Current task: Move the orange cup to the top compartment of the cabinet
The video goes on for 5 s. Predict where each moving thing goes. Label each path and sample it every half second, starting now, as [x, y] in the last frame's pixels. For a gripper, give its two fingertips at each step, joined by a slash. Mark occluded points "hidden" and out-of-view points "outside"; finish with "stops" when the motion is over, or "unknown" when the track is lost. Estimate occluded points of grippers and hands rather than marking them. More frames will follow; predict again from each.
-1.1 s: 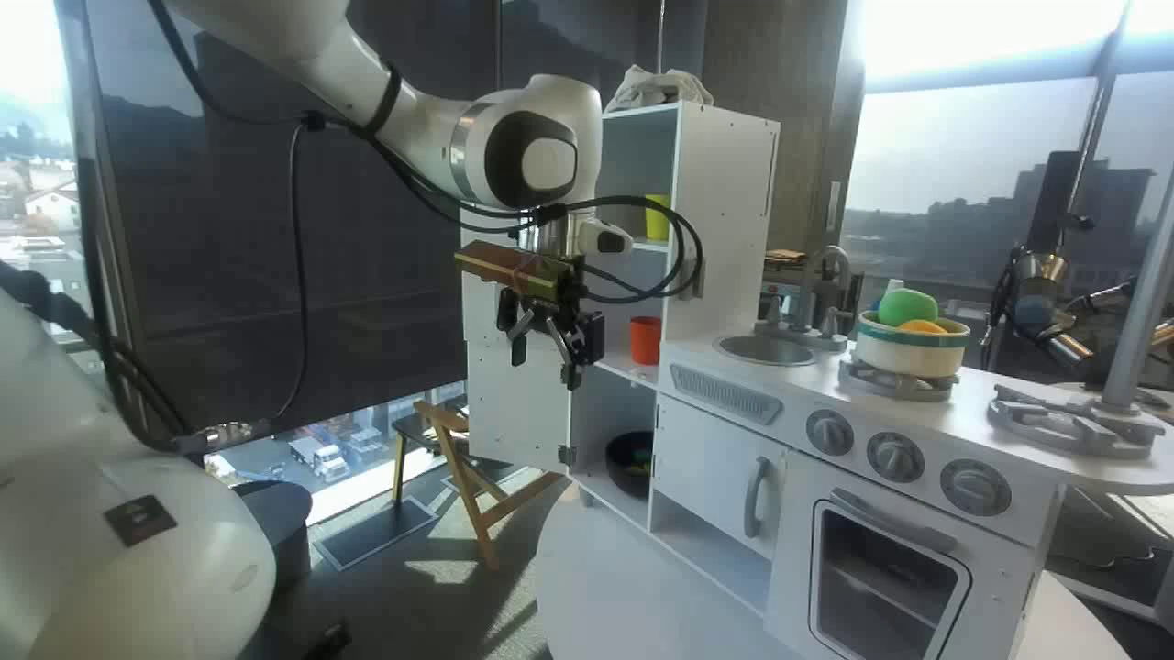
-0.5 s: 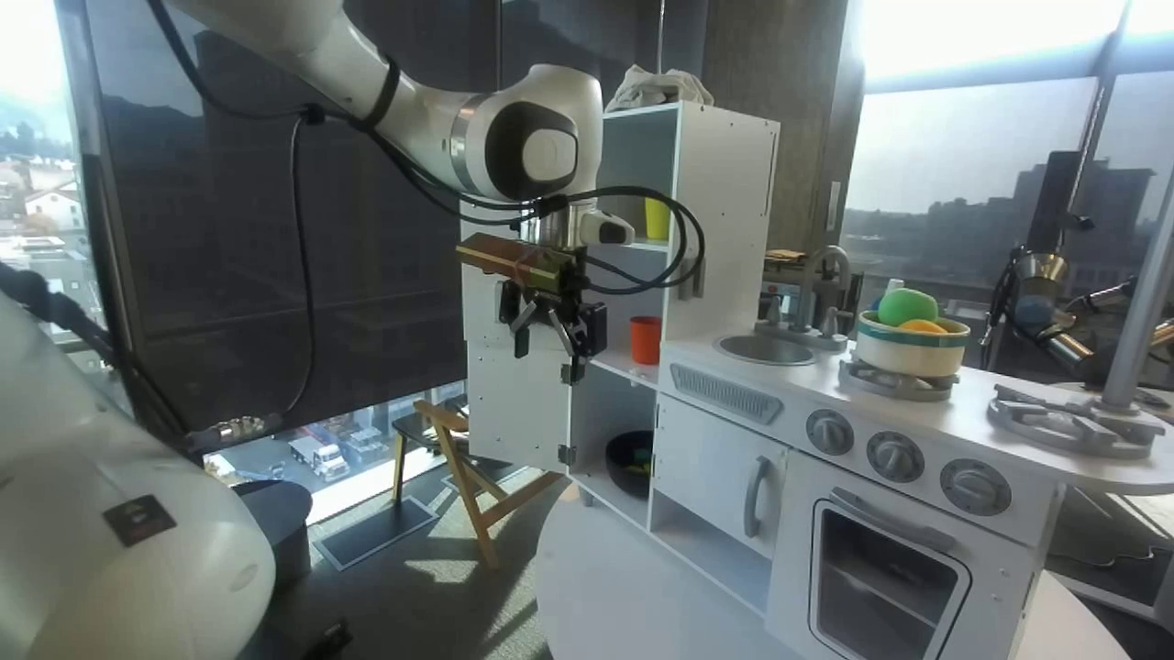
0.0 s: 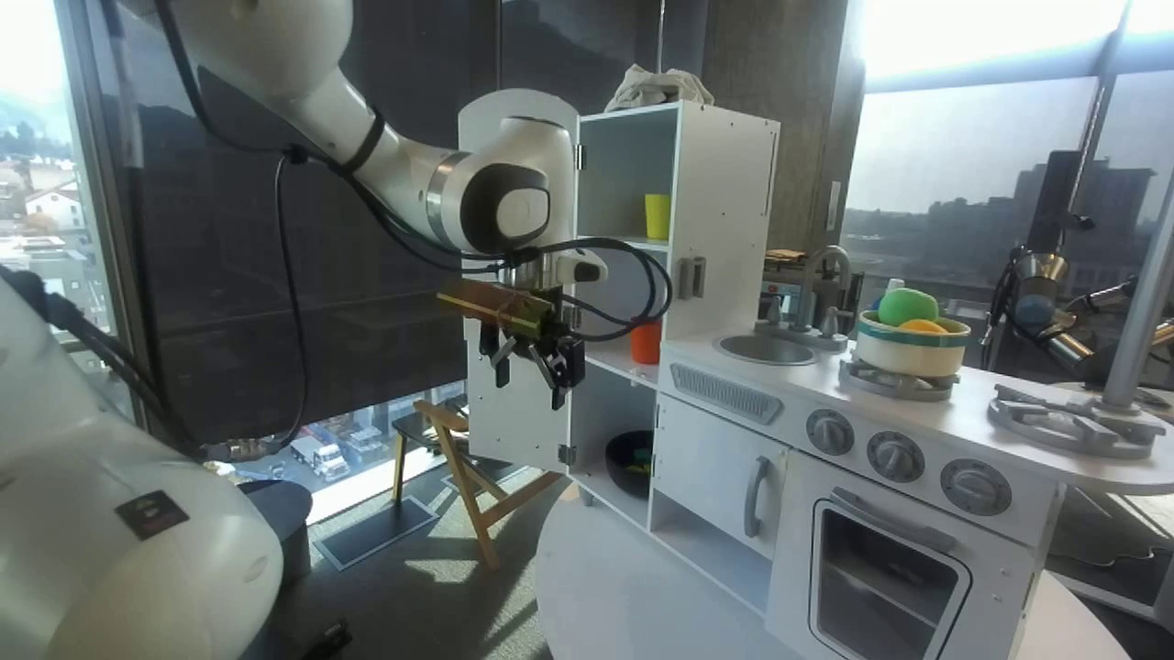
orange cup: [646, 339] [646, 339] [646, 339] [646, 339] [646, 339] [646, 339] [646, 339] [645, 339] [642, 339] [625, 347] [608, 355]
gripper: [559, 405]/[507, 386] [542, 384]/[495, 371] [554, 350]/[511, 336] [587, 345]/[547, 334] [628, 341]/[589, 330] [648, 340]/[611, 328] [651, 342]/[615, 331] [659, 342]/[624, 331] [654, 340]/[626, 332] [654, 342]/[626, 334] [625, 350]/[595, 341]

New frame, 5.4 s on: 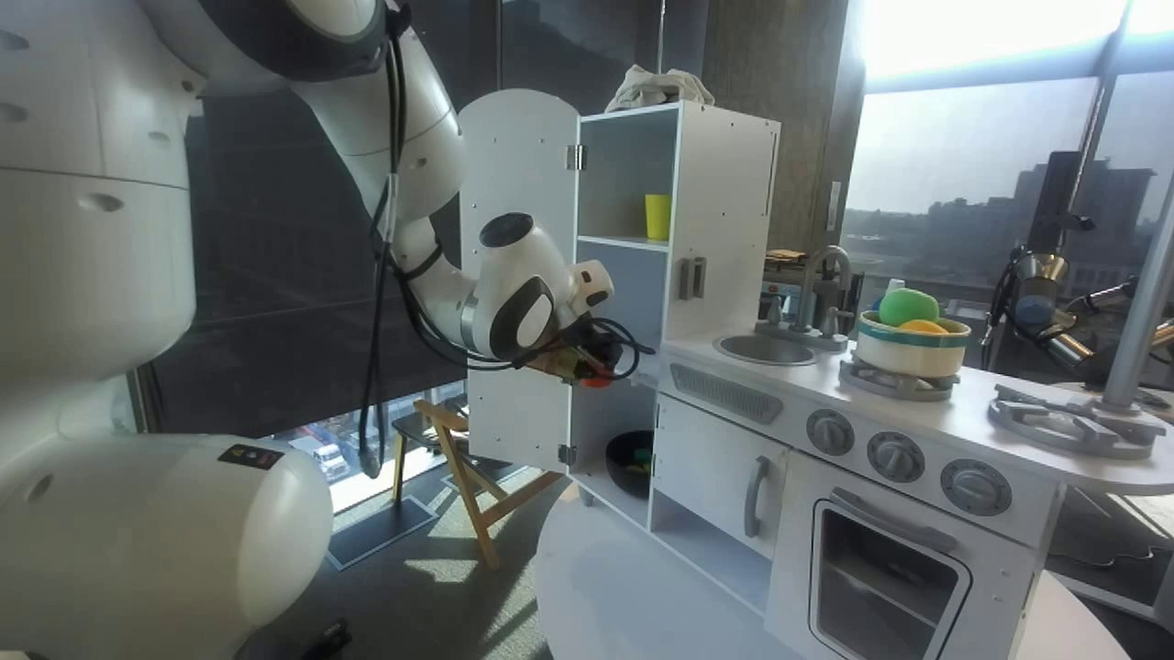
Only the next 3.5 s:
orange cup: [594, 361] [590, 339] [565, 285] [558, 224] [579, 193] [613, 199] [622, 206] [625, 213]
gripper: [608, 364]/[576, 356] [606, 348]/[570, 343] [582, 288]/[545, 286] [555, 215]/[519, 215] [601, 186]/[568, 185] [633, 196]/[602, 195] [636, 210]/[607, 208] [646, 203]/[609, 201]

